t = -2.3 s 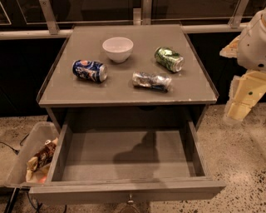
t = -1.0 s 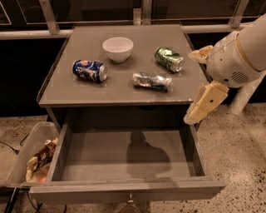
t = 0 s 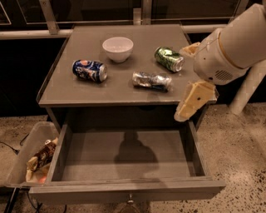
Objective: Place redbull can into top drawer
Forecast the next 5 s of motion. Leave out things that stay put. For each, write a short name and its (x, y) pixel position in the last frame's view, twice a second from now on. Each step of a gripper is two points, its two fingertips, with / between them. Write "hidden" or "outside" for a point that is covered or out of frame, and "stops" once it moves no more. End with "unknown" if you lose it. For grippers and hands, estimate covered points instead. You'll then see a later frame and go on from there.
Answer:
silver redbull can: (152, 82) (152, 82) (152, 82) (152, 82) (152, 82) (152, 82) (151, 82) (151, 82) (150, 83) (155, 84) (161, 84)
robot gripper: (179, 119)/(180, 52) (171, 111)/(174, 52) (164, 103)/(168, 52) (156, 97)/(163, 53) (152, 97)/(159, 56) (150, 100)/(157, 59) (149, 97)/(154, 67) (148, 92)/(152, 73) (149, 90)/(152, 75) (153, 92)/(156, 75) (160, 93)/(162, 75)

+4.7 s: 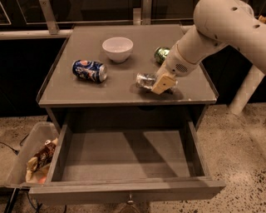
silver redbull can: (156, 84) (164, 84) (170, 90) (172, 104) (171, 116) (167, 124) (163, 129) (159, 134) (153, 140) (146, 147) (141, 151)
robot gripper: (155, 92)/(158, 75) (163, 93)/(164, 75) (169, 100)/(170, 79) (169, 113)/(172, 94) (168, 125)/(171, 107) (164, 133)/(167, 115) (160, 136)/(164, 119) (155, 142)/(160, 126) (150, 147)/(155, 133) (143, 155)/(149, 140) (139, 159)/(144, 144)

